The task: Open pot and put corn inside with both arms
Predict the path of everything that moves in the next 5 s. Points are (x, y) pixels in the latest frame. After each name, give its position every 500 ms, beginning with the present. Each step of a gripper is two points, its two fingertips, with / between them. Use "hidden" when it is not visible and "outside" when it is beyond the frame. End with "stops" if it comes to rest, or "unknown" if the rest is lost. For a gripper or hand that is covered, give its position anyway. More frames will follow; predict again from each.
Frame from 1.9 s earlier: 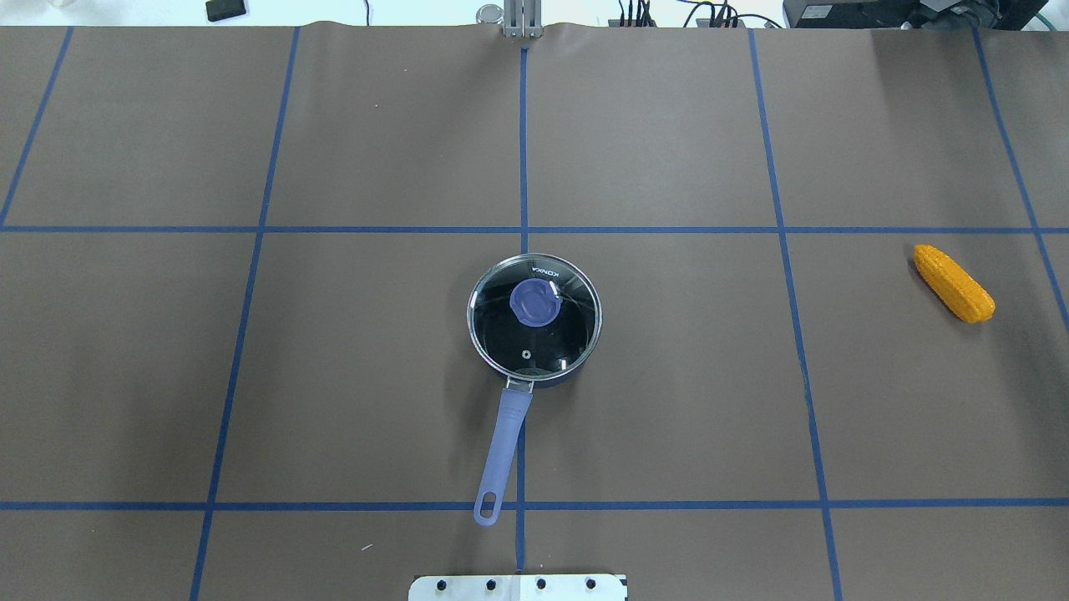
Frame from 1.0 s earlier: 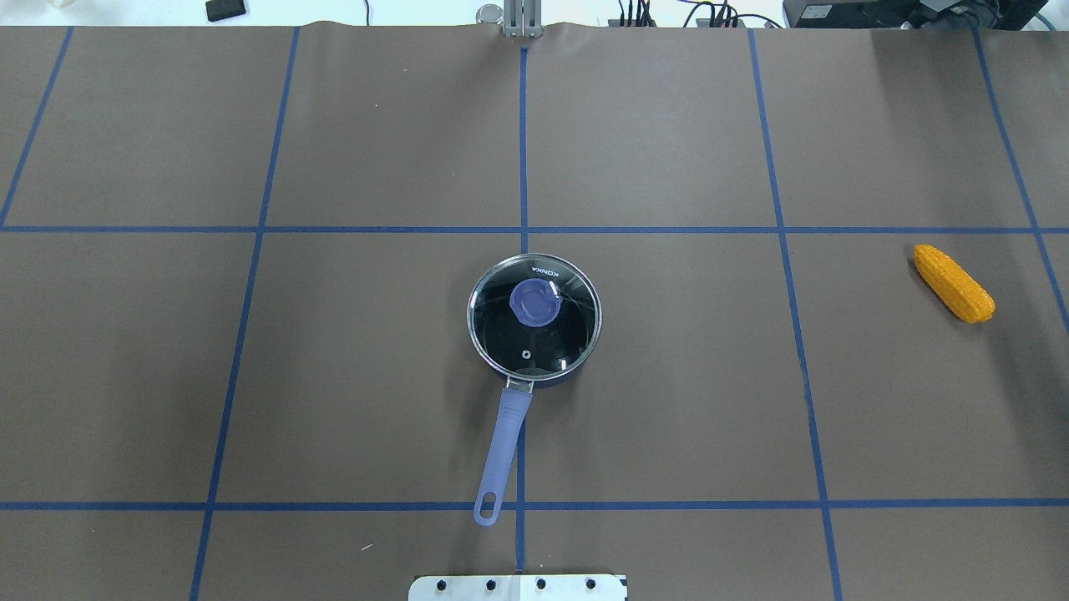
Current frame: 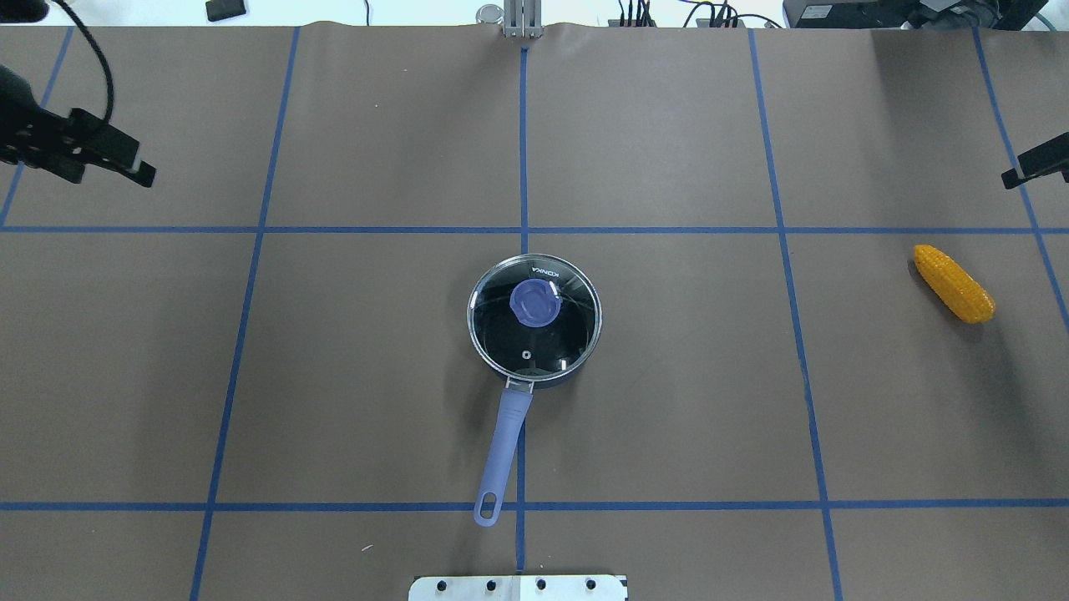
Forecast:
yellow corn cob: (954, 284) (954, 284) (954, 284) (954, 284) (954, 284) (954, 284) (955, 282) (950, 264) (944, 246) (942, 236) (941, 230)
robot's left gripper: (87, 175)/(153, 179) (249, 217)/(324, 212) (367, 266)/(449, 253) (448, 274)/(531, 259) (468, 268)/(548, 253) (477, 264)/(554, 250) (485, 258)/(560, 244) (484, 258)/(558, 244) (486, 260)/(557, 246) (494, 276)/(562, 264) (501, 297)/(568, 285)
robot's right gripper: (1007, 182)/(1062, 175) (961, 198)/(1016, 188) (954, 234)/(1007, 220) (936, 261)/(987, 246) (928, 266)/(976, 250) (933, 273)/(966, 262) (933, 277)/(965, 266) (933, 272)/(952, 265) (926, 248)/(945, 241) (923, 217)/(943, 212) (923, 215)/(944, 210)

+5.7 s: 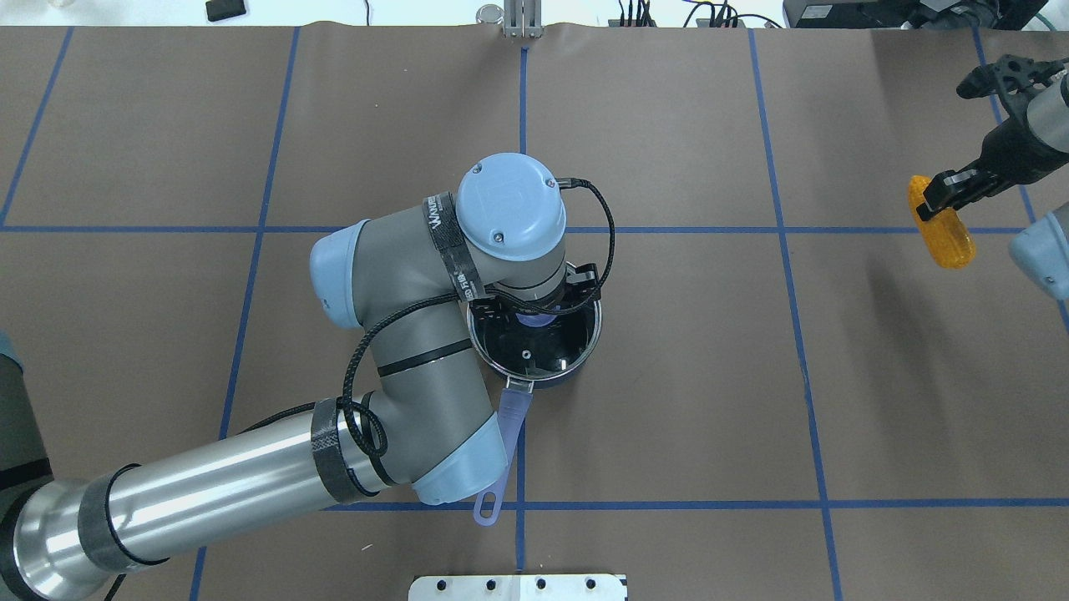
glass lid with blue knob: (534, 317) (536, 317) (534, 310) (460, 285) (366, 276) (272, 266) (178, 257) (108, 263) (47, 269) (49, 270) (56, 267)
yellow corn cob: (940, 222) (940, 219) (935, 215) (900, 190) (815, 202) (730, 213) (646, 224) (601, 250) (560, 274) (554, 290) (553, 306)
robot's left gripper: (507, 311)/(571, 301) (517, 311)/(563, 304) (518, 301)/(566, 294) (438, 279)/(489, 275) (316, 246)/(366, 249) (232, 234)/(280, 241) (149, 244)/(192, 256) (59, 249)/(97, 264) (12, 256)/(48, 273) (18, 256)/(55, 270) (24, 256)/(61, 269)
robot's right gripper: (922, 214)/(943, 209) (921, 211)/(942, 206) (920, 210)/(940, 205) (883, 183)/(904, 180) (799, 179)/(822, 178) (711, 190)/(735, 192) (634, 202)/(659, 206) (582, 218)/(609, 223) (549, 249)/(577, 253) (544, 262)/(571, 265) (542, 281)/(569, 283)

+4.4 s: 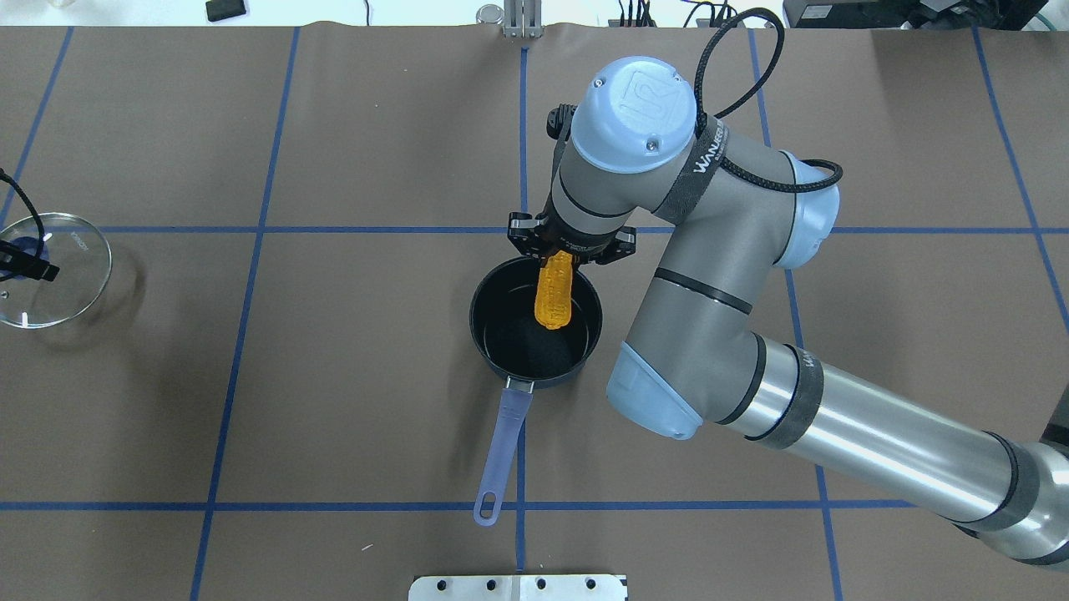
glass lid with blue knob: (47, 270) (54, 267) (57, 267) (65, 267) (77, 277) (85, 284) stops
yellow corn cob: (555, 285) (553, 299) (553, 325) stops
robot's left gripper: (14, 257)/(51, 272) (23, 256)/(60, 269) (27, 255)/(64, 268) (34, 253)/(71, 265) (47, 265)/(84, 277) (55, 271)/(91, 283) (54, 270)/(95, 284) (23, 248)/(72, 265) outside outside outside
robot's right gripper: (544, 260)/(571, 263) (543, 273)/(569, 275) (542, 302)/(568, 303) (532, 307)/(577, 308) (525, 274)/(594, 279) (527, 259)/(596, 265) (529, 246)/(600, 253) (624, 149)/(695, 156) (822, 78)/(891, 74) (981, 74)/(1047, 65) outside

